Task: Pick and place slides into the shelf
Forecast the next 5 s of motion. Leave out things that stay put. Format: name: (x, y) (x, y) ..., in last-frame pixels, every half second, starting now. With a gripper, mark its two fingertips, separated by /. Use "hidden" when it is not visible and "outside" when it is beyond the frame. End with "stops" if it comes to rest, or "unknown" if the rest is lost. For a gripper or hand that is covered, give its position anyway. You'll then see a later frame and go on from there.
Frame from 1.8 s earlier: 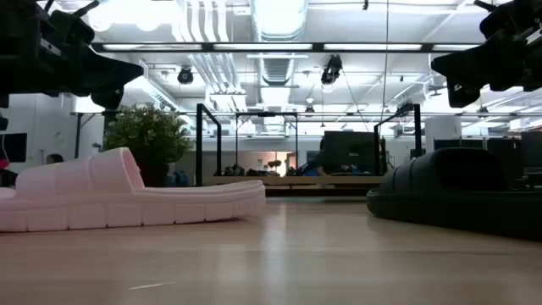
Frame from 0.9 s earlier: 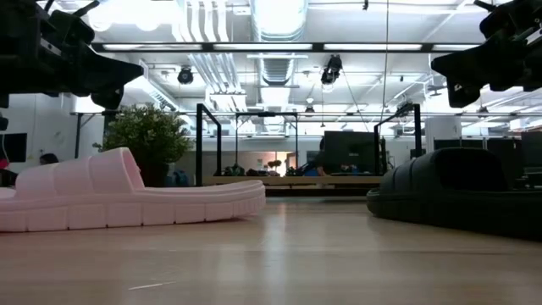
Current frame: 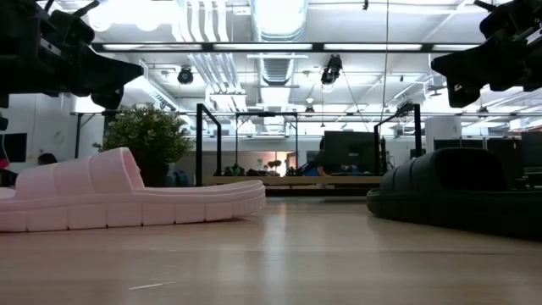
robot's left gripper: (142, 83)/(142, 83) (142, 83)/(142, 83) (144, 85)/(144, 85) (148, 80)/(148, 80) (149, 34)/(149, 34) (160, 38)/(159, 31) (167, 27)/(163, 11) (169, 31)/(165, 15) (169, 31)/(165, 15) (169, 33)/(165, 17) (172, 39)/(169, 24)
robot's right gripper: (432, 66)/(432, 66) (432, 66)/(432, 66) (432, 63)/(432, 63) (430, 43)/(430, 43) (433, 5)/(430, 11) outside outside outside outside/(524, 3) outside outside

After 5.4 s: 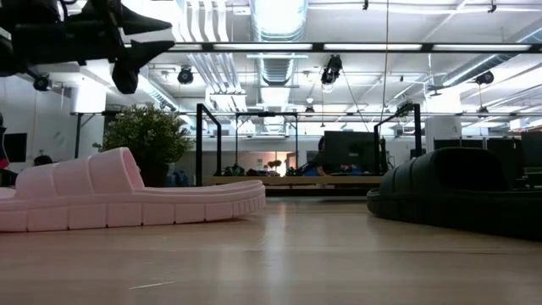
robot's left gripper: (175, 44)/(172, 29) (175, 42)/(172, 26) (176, 44)/(173, 27) (176, 44)/(173, 28) (175, 53)/(172, 37) (175, 53)/(172, 37) (175, 53)/(172, 37) (175, 53)/(172, 37) (175, 53)/(172, 37) (176, 55)/(172, 39) (175, 59)/(172, 43)

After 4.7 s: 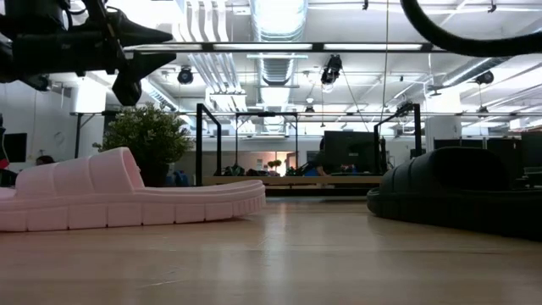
black slide sandal: hidden hidden hidden hidden hidden hidden hidden (527, 106) (496, 69) (460, 60) (424, 54)
robot's right gripper: outside outside outside outside outside outside outside outside (481, 36)/(481, 36) (434, 40)/(434, 40) (410, 38)/(410, 38)

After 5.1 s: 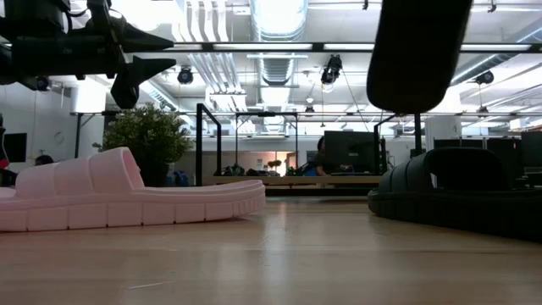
black slide sandal: (418, 53) (395, 49) (379, 48) (362, 48) (353, 58) (351, 66) (353, 73) (353, 80) (351, 85) (351, 99) (358, 112)
robot's right gripper: (405, 37)/(405, 37) (386, 43)/(386, 43) (368, 41)/(368, 41) (353, 50)/(353, 50) (348, 57)/(348, 57) (341, 61)/(341, 61) (343, 68)/(343, 68) (341, 75)/(341, 75) (341, 80)/(341, 80) (341, 94)/(341, 94) (348, 104)/(348, 104)

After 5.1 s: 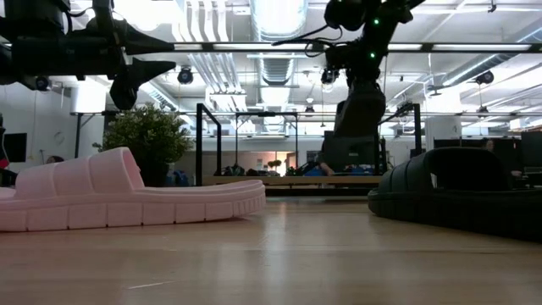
black slide sandal: (359, 114) (362, 125) (365, 136) (366, 143) (368, 148) (371, 153) (372, 157) (371, 160) stops
robot's right gripper: (350, 106)/(350, 106) (353, 118)/(353, 118) (352, 123)/(352, 123) (354, 131)/(354, 131) (354, 135)/(354, 135) (356, 140)/(356, 140) (359, 145)/(359, 145) (358, 152)/(358, 152) (357, 152)/(357, 152) (362, 156)/(361, 150) (366, 149)/(365, 138)

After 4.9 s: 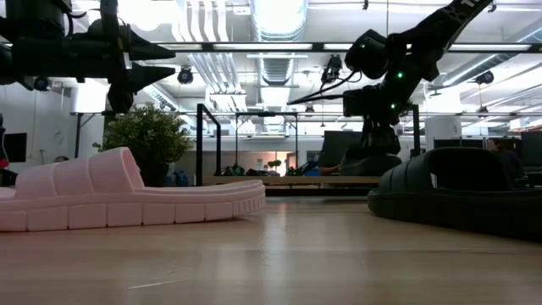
robot's right gripper: (365, 149)/(364, 139) (372, 137)/(372, 127) (361, 92)/(364, 86) (347, 9)/(354, 19) outside outside outside outside outside outside outside

